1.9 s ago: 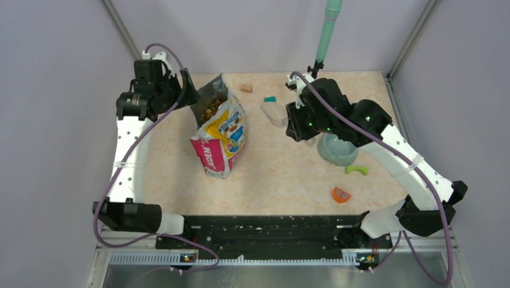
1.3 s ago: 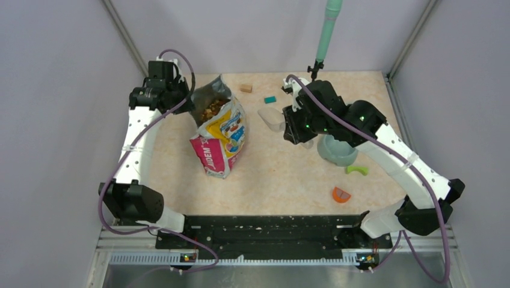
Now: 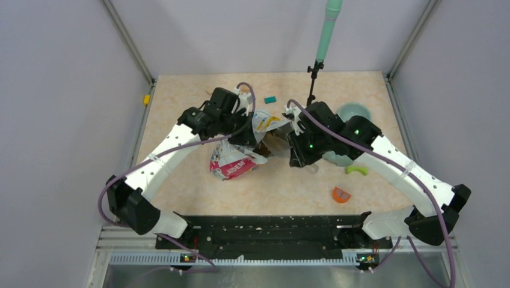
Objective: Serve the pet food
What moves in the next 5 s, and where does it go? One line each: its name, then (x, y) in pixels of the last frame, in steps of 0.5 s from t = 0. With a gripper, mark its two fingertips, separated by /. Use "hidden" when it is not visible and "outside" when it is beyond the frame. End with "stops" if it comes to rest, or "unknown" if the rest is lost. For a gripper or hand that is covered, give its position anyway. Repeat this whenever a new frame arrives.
printed pet food bag: (247, 146) (248, 149) (247, 150) (245, 152) (243, 154) (244, 152) (245, 152) (248, 156) (250, 158) (241, 154) (235, 151)
clear plastic scoop: (285, 150) (287, 158) (279, 154) (279, 159) (279, 164) (278, 158) (279, 155) (283, 161) (287, 172) (271, 164) (258, 157)
robot's left gripper: (257, 145)/(257, 145) (251, 141)/(251, 141) (256, 145)/(256, 145) (234, 137)/(234, 137) (264, 156)/(264, 156) (266, 149)/(266, 149) (265, 142)/(265, 142) (266, 157)/(266, 157) (262, 163)/(262, 163) (254, 157)/(254, 157) (246, 148)/(246, 148)
robot's right gripper: (292, 162)/(297, 159) (295, 172)/(300, 169) (291, 169)/(296, 166) (269, 163)/(274, 160) (286, 173)/(291, 170) (284, 170)/(289, 168) (284, 167)/(289, 164) (287, 169)/(291, 166) (295, 181)/(299, 177) (290, 182)/(295, 178) (266, 167)/(270, 164)

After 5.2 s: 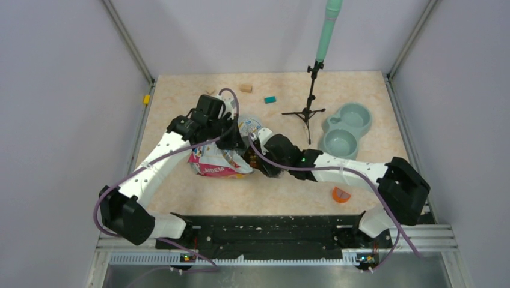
clear plastic scoop: (253, 155) (266, 156) (271, 158) (279, 158) (289, 151) (305, 141) (327, 132) (343, 128) (352, 127) stops
robot's left gripper: (245, 148)/(245, 148) (244, 146)/(244, 146) (242, 141)/(242, 141) (238, 132)/(238, 132) (238, 131)/(238, 131) (238, 130)/(238, 130) (238, 129)/(238, 129) (239, 128)/(239, 128) (242, 126)/(242, 126) stops
robot's right gripper: (262, 166)/(266, 162) (274, 167)/(277, 163) (282, 170)/(286, 166) (289, 170)/(293, 165) (298, 165)/(303, 161) (311, 156)/(316, 153) (328, 150)/(334, 148) (347, 145)/(353, 145) (352, 140)/(358, 140) stops

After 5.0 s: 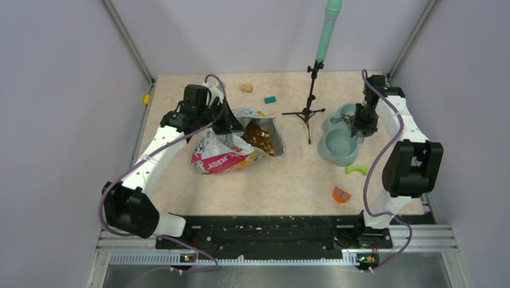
clear plastic scoop: (353, 124) (355, 123) (355, 119) (356, 118) (357, 116) (355, 118) (345, 129) (325, 141) (295, 150) (281, 162) (268, 163)
robot's left gripper: (244, 128)/(244, 128) (244, 129)/(244, 129) (243, 129)/(243, 129) (243, 129)/(243, 129) (242, 130)/(242, 130) (242, 129)/(242, 129) (245, 123)/(245, 123) (247, 125)/(247, 125) (245, 129)/(245, 129) (241, 141)/(241, 141) (239, 143)/(239, 143)
robot's right gripper: (354, 137)/(359, 138) (355, 133)/(360, 136) (353, 120)/(356, 125) (350, 123)/(351, 129) (354, 112)/(354, 118) (354, 117)/(354, 123) (342, 140)/(346, 142) (329, 157)/(333, 156) (293, 169)/(297, 166) (291, 176)/(296, 173) (279, 173)/(284, 171)

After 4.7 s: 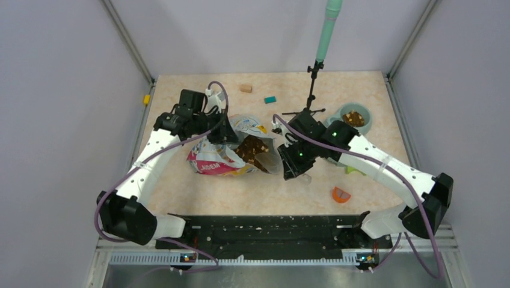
clear plastic scoop: (278, 165) (260, 161) (257, 156) (256, 153) (262, 153) (275, 160) (287, 159) (306, 149) (323, 146) (332, 149) (337, 152)
robot's right gripper: (286, 177)/(291, 174) (273, 173)/(278, 170) (261, 165)/(265, 163) (264, 168)/(268, 164) (272, 169)/(276, 165) (286, 175)/(290, 171) (296, 172)/(300, 168) (307, 167)/(312, 164) (326, 159)/(332, 158) (333, 161)/(339, 163) (333, 162)/(338, 165)

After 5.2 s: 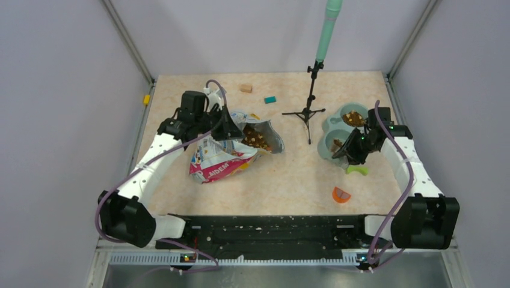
printed pet food bag: (233, 147) (233, 147) (233, 147) (233, 147) (232, 148) (230, 150) (227, 153) (226, 154) stops
clear plastic scoop: (339, 150) (340, 146) (340, 144) (341, 146) (327, 139) (295, 145) (275, 160) (258, 165) (245, 156) (249, 154) (258, 153)
robot's left gripper: (244, 135)/(244, 135) (243, 135)/(243, 135) (243, 135)/(243, 135) (243, 135)/(243, 135) (240, 135)/(240, 135) (234, 146)/(234, 146) stops
robot's right gripper: (334, 158)/(339, 161) (335, 150)/(338, 155) (335, 143)/(336, 149) (334, 149)/(335, 155) (331, 141)/(334, 146) (294, 172)/(299, 170) (285, 180)/(289, 176) (268, 179)/(273, 175) (253, 167)/(257, 164) (253, 161)/(257, 157) (270, 167)/(274, 163)

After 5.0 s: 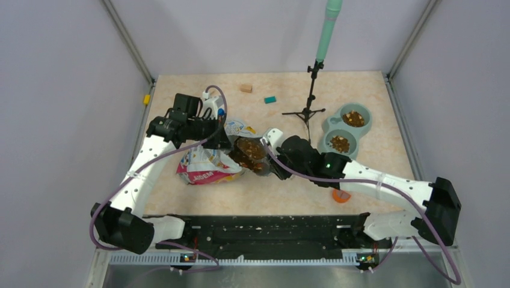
clear plastic scoop: (258, 153) (266, 156) (278, 154) (297, 146) (324, 143) (340, 144) (342, 149) stops
robot's left gripper: (233, 148)/(233, 148) (233, 146)/(233, 146) (233, 139)/(233, 139) (233, 134)/(233, 134) (233, 134)/(233, 134) (232, 133)/(232, 133) stops
robot's right gripper: (271, 167)/(274, 163) (279, 171)/(283, 167) (287, 167)/(292, 163) (306, 157)/(312, 153) (331, 151)/(338, 150) (341, 159)/(347, 161) (340, 161)/(345, 164) (338, 152)/(341, 157) (337, 149)/(339, 154) (336, 151)/(338, 156) (340, 150)/(342, 155)

